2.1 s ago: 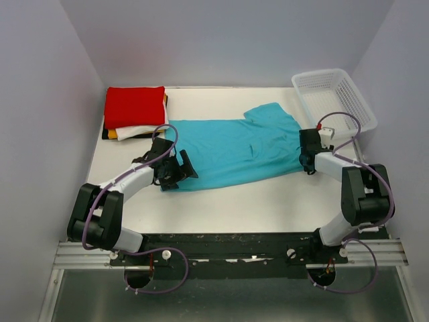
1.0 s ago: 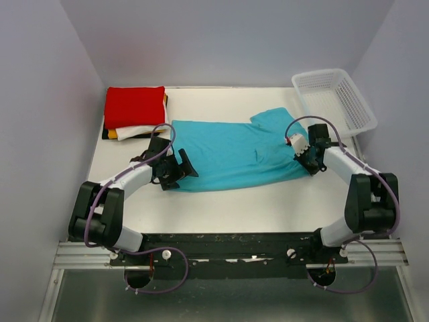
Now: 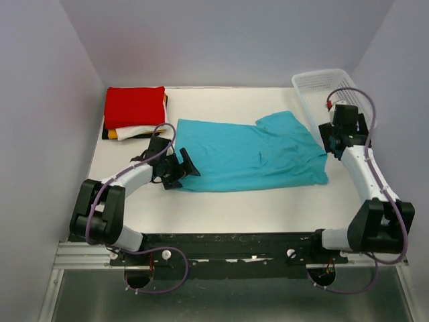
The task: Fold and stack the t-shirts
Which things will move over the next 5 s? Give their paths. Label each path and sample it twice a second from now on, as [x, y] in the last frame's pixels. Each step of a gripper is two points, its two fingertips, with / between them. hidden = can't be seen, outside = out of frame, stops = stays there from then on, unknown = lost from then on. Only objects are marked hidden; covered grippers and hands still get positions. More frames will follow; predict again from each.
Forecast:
teal t-shirt: [249, 154] [246, 157] [244, 158] [242, 177] [242, 180] [242, 180] [242, 180] [244, 180] [249, 179] stops
robot's left gripper: [181, 185]/[199, 174] [187, 183]/[206, 174] [194, 185]/[213, 177] [189, 209]/[208, 200] [175, 196]/[195, 186] [165, 146]/[181, 132] [166, 138]/[181, 124] [167, 143]/[181, 129] [170, 145]/[184, 129] [178, 144]/[191, 128] [184, 144]/[192, 136]
robot's right gripper: [337, 145]/[363, 139] [291, 133]/[309, 141] [271, 162]/[287, 173] [275, 182]/[290, 196] [279, 168]/[295, 181] [271, 148]/[288, 160] [264, 150]/[282, 158] [268, 165]/[287, 174] [278, 163]/[297, 174] [279, 166]/[300, 175] [281, 164]/[302, 173]

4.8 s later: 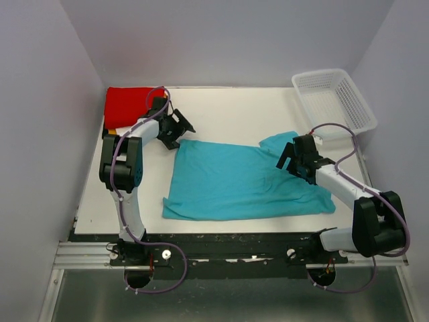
teal t-shirt: [249, 179] [249, 179] [249, 179] [249, 179] [249, 179] [249, 179] [249, 179] [249, 180] [249, 184] [248, 188] [247, 193]
robot's left gripper: [181, 145]/[194, 131] [188, 142]/[189, 141] [190, 141]/[190, 141] [189, 141]/[190, 141] [187, 142]/[188, 142] [186, 141]/[187, 141] [186, 137]/[186, 137] [184, 150]/[185, 149] [180, 164]/[181, 164] [175, 175]/[175, 174] [166, 182]/[175, 175]
robot's right gripper: [281, 165]/[302, 174] [282, 163]/[303, 172] [285, 153]/[306, 163] [279, 118]/[298, 126] [281, 128]/[293, 131] [288, 134]/[296, 136] [292, 132]/[292, 132] [294, 139]/[294, 139] [305, 151]/[305, 151] [311, 169]/[311, 169] [311, 182]/[321, 190]

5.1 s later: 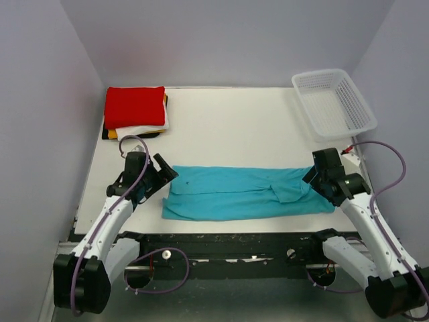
teal t-shirt: [247, 193] [247, 193] [247, 193] [239, 182] [246, 184] [243, 183] [241, 186] [232, 160] [231, 146] stops
robot's left gripper: [160, 186]/[177, 174] [169, 177]/[187, 166] [187, 188]/[206, 179] [189, 204]/[206, 196] [191, 208]/[208, 199] [190, 209]/[207, 200] [189, 210]/[207, 201] [197, 206]/[214, 197] [221, 206]/[241, 201] [181, 189]/[201, 180] [188, 187]/[195, 184]
robot's right gripper: [310, 179]/[327, 192] [303, 163]/[322, 178] [280, 174]/[298, 188] [262, 128]/[279, 139] [286, 136]/[305, 145] [295, 147]/[315, 159] [269, 149]/[287, 160] [243, 109]/[257, 118] [226, 101]/[242, 106] [240, 113]/[261, 117] [234, 192]/[252, 193]

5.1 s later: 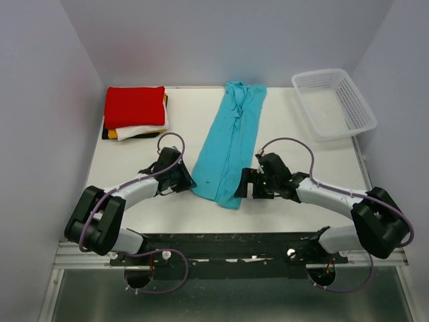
teal t-shirt: [230, 148] [230, 152] [230, 160] [229, 160] [230, 146] [231, 142] stops
robot's left gripper: [191, 187]/[195, 185] [196, 192]/[197, 192] [202, 216]/[202, 216] [206, 205]/[207, 205] [210, 159]/[211, 159] [210, 141]/[211, 141] [202, 141]/[220, 133] [188, 162]/[207, 153] [180, 188]/[198, 179] [189, 179]/[205, 170] [200, 174]/[206, 170]
robot's right gripper: [234, 196]/[252, 197] [233, 206]/[240, 207] [243, 227]/[243, 227] [246, 209]/[247, 209] [250, 164]/[251, 164] [254, 142]/[254, 142] [246, 137]/[260, 141] [230, 152]/[247, 151] [210, 132]/[228, 132] [242, 135]/[262, 138] [258, 156]/[275, 164]

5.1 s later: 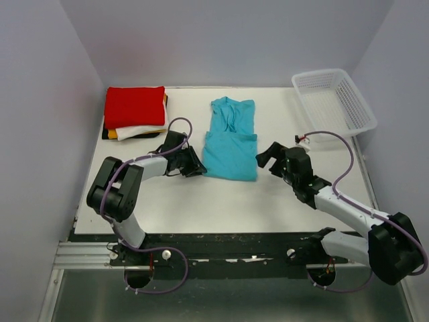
teal t-shirt: [231, 140] [231, 140] [231, 140] [231, 141] [230, 159] [228, 174] [226, 164] [226, 157] [225, 152] [225, 154] [227, 161]
robot's left gripper: [202, 172]/[206, 170] [206, 171]/[207, 170] [206, 171]/[207, 171] [206, 171]/[207, 171] [205, 201]/[205, 201] [199, 207]/[199, 207] [194, 162]/[194, 162] [196, 137]/[196, 137] [199, 129]/[202, 128] [196, 131]/[213, 121] [211, 165]/[226, 156]
robot's right gripper: [257, 156]/[275, 164] [254, 175]/[266, 179] [252, 175]/[258, 178] [253, 177]/[253, 178] [255, 208]/[255, 208] [258, 211]/[259, 211] [259, 166]/[259, 166] [260, 138]/[261, 138] [255, 134]/[258, 135] [242, 125]/[256, 132] [231, 162]/[242, 170]

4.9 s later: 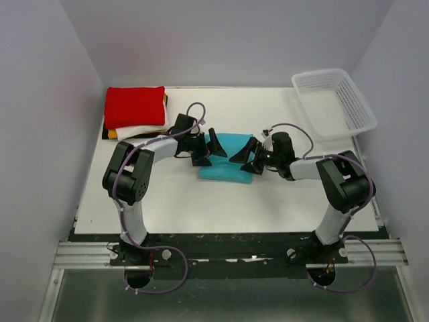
teal t-shirt: [227, 158] [227, 186] [221, 191] [223, 192] [226, 190] [215, 172] [180, 132] [159, 105] [154, 90] [145, 99] [141, 99]
robot's left gripper: [211, 164]/[226, 155] [209, 194]/[224, 189] [183, 191]/[202, 184] [191, 184]/[207, 176] [214, 183]/[215, 182] [200, 160]/[201, 160] [170, 114]/[171, 114] [145, 84]/[146, 84] [145, 73]/[147, 73] [124, 86]/[125, 85] [117, 86]/[119, 86]
robot's right gripper: [230, 161]/[241, 169] [235, 190]/[247, 195] [257, 172]/[273, 179] [259, 176]/[275, 183] [259, 177]/[276, 184] [260, 178]/[278, 183] [266, 176]/[285, 181] [269, 176]/[288, 182] [270, 176]/[290, 183] stops

